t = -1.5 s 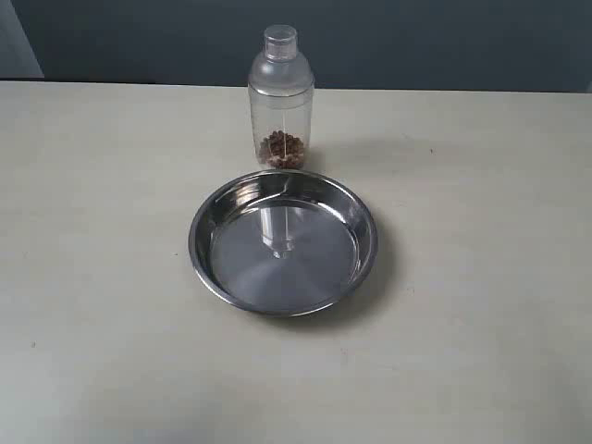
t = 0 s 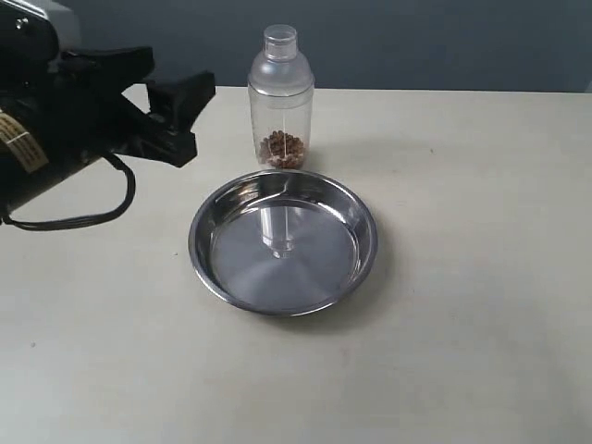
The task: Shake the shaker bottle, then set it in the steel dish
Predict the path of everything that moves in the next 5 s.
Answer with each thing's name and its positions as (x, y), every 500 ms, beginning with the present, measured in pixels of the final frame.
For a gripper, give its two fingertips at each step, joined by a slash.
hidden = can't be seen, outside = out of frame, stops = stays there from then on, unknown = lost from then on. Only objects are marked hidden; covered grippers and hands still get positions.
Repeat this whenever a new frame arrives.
clear plastic shaker bottle: (281, 100) (281, 100) (281, 100) (281, 100) (281, 100) (281, 100) (282, 100) (282, 100) (283, 99) (287, 100) (283, 86)
robot's left gripper: (159, 45)/(220, 67) (203, 94)/(273, 122) (231, 49)/(301, 74) outside/(327, 6) (278, 13)/(341, 33) (278, 50)/(336, 69) (281, 74)/(337, 92) (281, 89)/(335, 106) (280, 91)/(327, 106) (290, 95)/(335, 110) (289, 96)/(334, 111)

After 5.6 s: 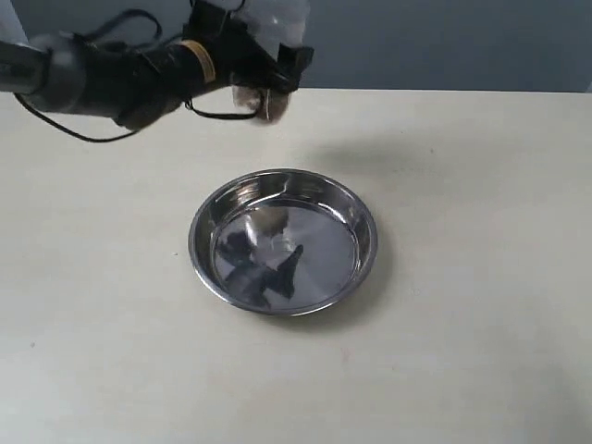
clear plastic shaker bottle: (270, 46) (250, 79) (265, 74) (257, 47) (248, 48) (237, 122) (254, 61) (270, 111) (265, 137) (254, 124) (229, 106)
robot's left gripper: (274, 22)/(328, 43) (257, 52)/(312, 76) (270, 48)/(332, 68) (251, 25)/(319, 38) (246, 110)/(307, 128) (241, 103)/(303, 129) outside/(328, 13) (287, 6)/(363, 32) (220, 103)/(288, 113) (262, 94)/(332, 127) (248, 113)/(315, 145)

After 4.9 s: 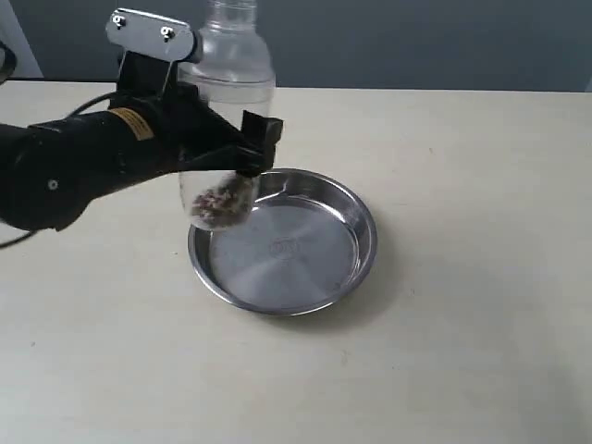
clear plastic shaker bottle: (227, 116) (246, 80) (277, 97) (231, 96) (235, 105) (262, 115) (268, 128) (275, 141) (265, 114) (267, 96) (269, 79)
robot's left gripper: (226, 104)/(296, 123) (179, 87)/(253, 93) (277, 74)/(350, 107) (247, 87)/(318, 113) (253, 95)/(321, 126) outside outside (271, 113)/(340, 139) (257, 62)/(332, 83) (262, 123)/(330, 148) (262, 50)/(338, 84)

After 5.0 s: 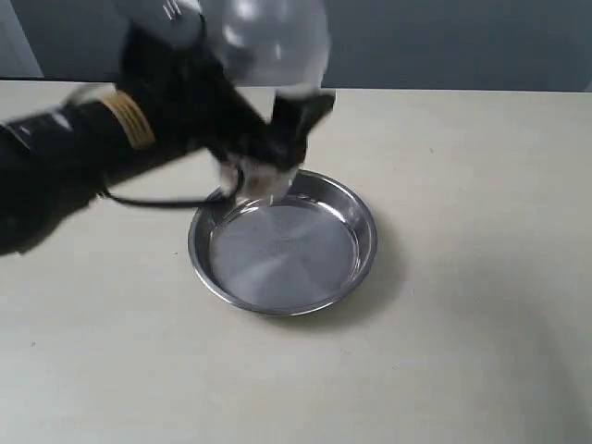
clear plastic shaker bottle: (269, 79) (250, 14) (273, 65) (271, 30) (266, 118) (271, 143) (281, 145) (280, 170) (280, 178) (284, 180) (285, 181)
robot's left gripper: (262, 50)/(338, 84) outside (269, 27)/(342, 52) (252, 103)/(318, 117) (270, 97)/(335, 122) (272, 123)/(333, 150) (279, 122)/(338, 148) (274, 148)/(330, 172) (274, 155)/(329, 178) (281, 157)/(335, 184) (277, 157)/(332, 182)

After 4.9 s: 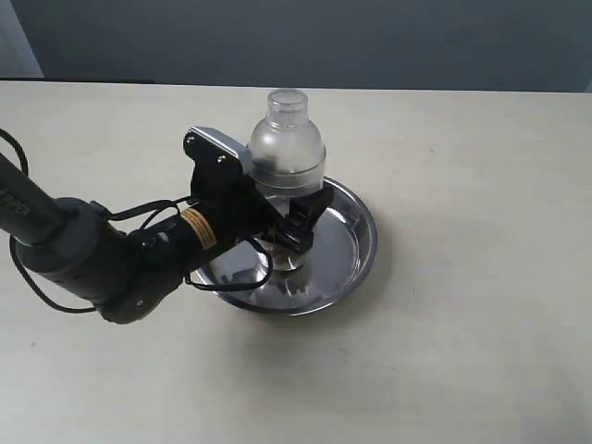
clear plastic shaker bottle: (287, 180) (278, 183) stops
robot's left gripper: (280, 158)/(334, 185) (269, 162)/(327, 191) (264, 162)/(329, 196) (265, 149)/(331, 184) (264, 112)/(336, 151) (253, 75)/(331, 115) (251, 23)/(256, 26) outside outside outside outside

